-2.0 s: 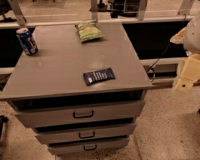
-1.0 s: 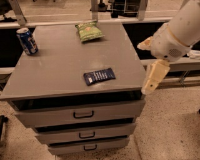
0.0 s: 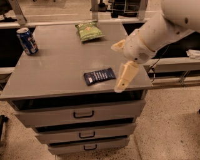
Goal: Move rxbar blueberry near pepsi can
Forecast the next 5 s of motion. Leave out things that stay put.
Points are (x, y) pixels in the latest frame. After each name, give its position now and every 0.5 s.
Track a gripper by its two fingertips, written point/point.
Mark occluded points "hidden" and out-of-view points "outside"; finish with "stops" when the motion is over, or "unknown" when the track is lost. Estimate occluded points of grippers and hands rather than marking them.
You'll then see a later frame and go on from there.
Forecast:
dark blue rxbar blueberry bar: (99, 77) (99, 77) (99, 77) (99, 76) (100, 76) (102, 75) (104, 73) (104, 71) (100, 68) (95, 63) (94, 58)
robot gripper with yellow fingers: (117, 91)/(112, 48) (108, 89)/(104, 49) (98, 88)/(97, 51) (91, 86)/(92, 54) (90, 83)/(92, 58) (89, 80)/(92, 62) (89, 76)/(91, 65) (89, 71)/(90, 63) (87, 62)/(87, 57) (84, 53)/(84, 50) (83, 47)/(84, 45)

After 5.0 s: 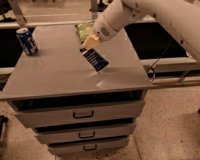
dark blue rxbar blueberry bar: (94, 58) (92, 58) (79, 58) (62, 57) (54, 58) (51, 54) (48, 53) (46, 53) (45, 53) stops
robot gripper with yellow fingers: (83, 47)/(84, 45) (81, 47)/(81, 44) (68, 47)/(68, 45) (50, 46)/(51, 44) (42, 46)/(42, 43) (39, 44)/(40, 41) (36, 42)/(37, 39) (36, 42)/(37, 39) (35, 43)/(37, 40) stops

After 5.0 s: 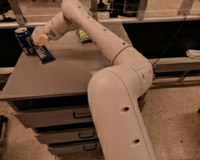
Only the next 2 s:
robot gripper with yellow fingers: (36, 44)/(37, 41) (33, 49)/(39, 38) (34, 52)/(42, 33) (41, 47)/(50, 29) (52, 40)/(61, 24)

